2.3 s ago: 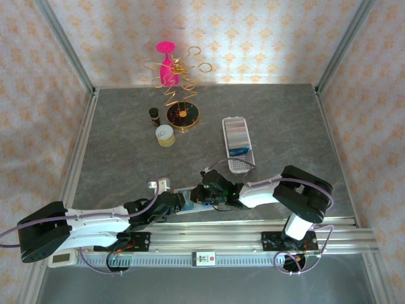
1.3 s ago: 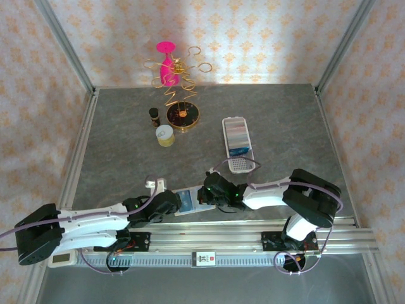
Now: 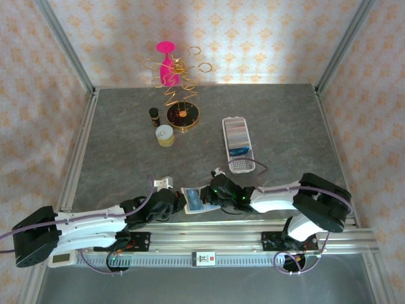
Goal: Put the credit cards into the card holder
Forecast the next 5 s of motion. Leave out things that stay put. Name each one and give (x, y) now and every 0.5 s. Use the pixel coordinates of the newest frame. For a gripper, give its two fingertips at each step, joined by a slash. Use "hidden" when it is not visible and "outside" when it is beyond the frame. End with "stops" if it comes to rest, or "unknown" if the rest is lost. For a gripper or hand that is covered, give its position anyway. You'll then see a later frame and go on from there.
robot's left gripper: (185, 198)/(185, 198) (181, 198)/(181, 198) (180, 198)/(180, 198) (180, 199)/(180, 199) (180, 199)/(180, 199) (187, 194)/(188, 194) (207, 195)/(207, 195) (193, 195)/(193, 195) (168, 189)/(169, 189) (169, 203)/(169, 203) (198, 200)/(198, 200)
robot's right gripper: (201, 194)/(202, 194) (221, 184)/(228, 186) (222, 189)/(225, 191) (225, 191)/(229, 193) (226, 192)/(227, 193) (223, 192)/(223, 192) (220, 193)/(220, 193) stops

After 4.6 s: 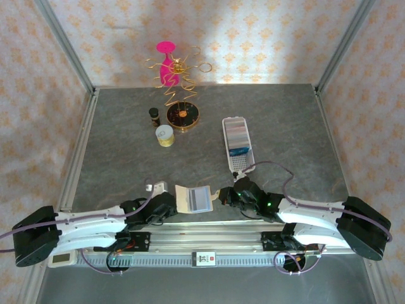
beige card holder: (194, 199) (204, 199) stops
robot's left gripper: (176, 203)/(176, 203) (200, 201)/(200, 201) (204, 203)/(204, 203) (205, 203)/(205, 202) (206, 202)/(206, 202) (206, 203)/(206, 203) (197, 198)/(197, 198) (139, 158)/(160, 150) (96, 160)/(118, 145) (102, 159)/(124, 148) (109, 148)/(131, 140)
robot's right gripper: (219, 193)/(219, 193) (219, 193)/(219, 193) (217, 195)/(217, 195) (213, 198)/(213, 198) (212, 199)/(212, 199) (210, 199)/(210, 199) (208, 197)/(211, 197) (226, 147)/(242, 151) (280, 138)/(301, 147) (270, 145)/(293, 149) (275, 141)/(297, 146)

